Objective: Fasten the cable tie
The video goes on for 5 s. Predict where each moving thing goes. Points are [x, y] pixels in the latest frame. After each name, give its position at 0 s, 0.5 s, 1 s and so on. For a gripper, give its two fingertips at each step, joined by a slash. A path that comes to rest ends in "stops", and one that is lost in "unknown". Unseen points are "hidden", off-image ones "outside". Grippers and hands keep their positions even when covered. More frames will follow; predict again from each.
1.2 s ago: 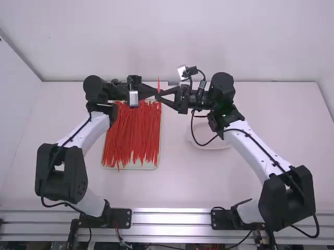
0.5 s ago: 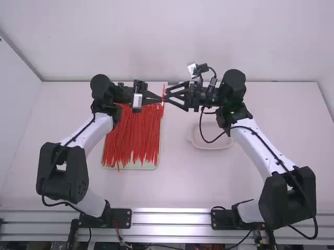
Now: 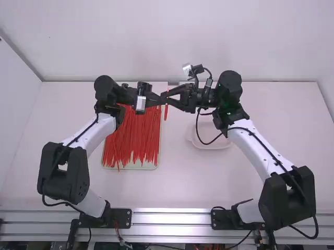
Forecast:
red cable tie: [167, 105] [167, 105] [167, 108] [167, 110] [169, 111] [171, 110] [172, 105] [172, 92] [173, 87] [171, 89] [182, 82]
robot's left gripper: [171, 103]/[171, 103] [171, 103]/[171, 103] [171, 105]/[171, 105] [171, 113]/[171, 113] [169, 126]/[169, 126] [169, 131]/[169, 131] [170, 125]/[170, 125] [171, 110]/[171, 110] [176, 108]/[176, 108] [173, 96]/[175, 116] [174, 97]/[176, 120]
robot's right gripper: [161, 96]/[162, 94] [161, 95]/[161, 95] [162, 95]/[162, 95] [161, 95]/[161, 95] [164, 92]/[164, 92] [164, 92]/[165, 91] [186, 90]/[191, 85] [178, 105]/[184, 98] [166, 107]/[170, 97] [169, 103]/[169, 103] [181, 96]/[181, 96]

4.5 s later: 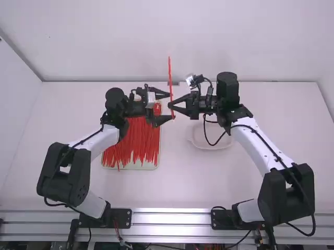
red cable tie: [171, 89] [182, 82] [194, 88] [205, 98] [208, 113] [207, 126] [206, 130] stops
robot's left gripper: [173, 96]/[175, 116] [174, 97]/[176, 120] [174, 99]/[176, 121] [170, 114]/[174, 131] [167, 118]/[172, 135] [167, 119]/[172, 136] [167, 120]/[172, 135] [162, 119]/[170, 134] [148, 118]/[158, 128] [133, 133]/[142, 137] [123, 153]/[127, 154]
robot's right gripper: [169, 103]/[169, 103] [181, 96]/[181, 96] [184, 98]/[184, 98] [204, 110]/[204, 110] [204, 126]/[204, 126] [204, 127]/[213, 127] [201, 126]/[220, 128] [199, 130]/[219, 129] [214, 125]/[233, 124] [233, 136]/[246, 137] [235, 147]/[240, 147]

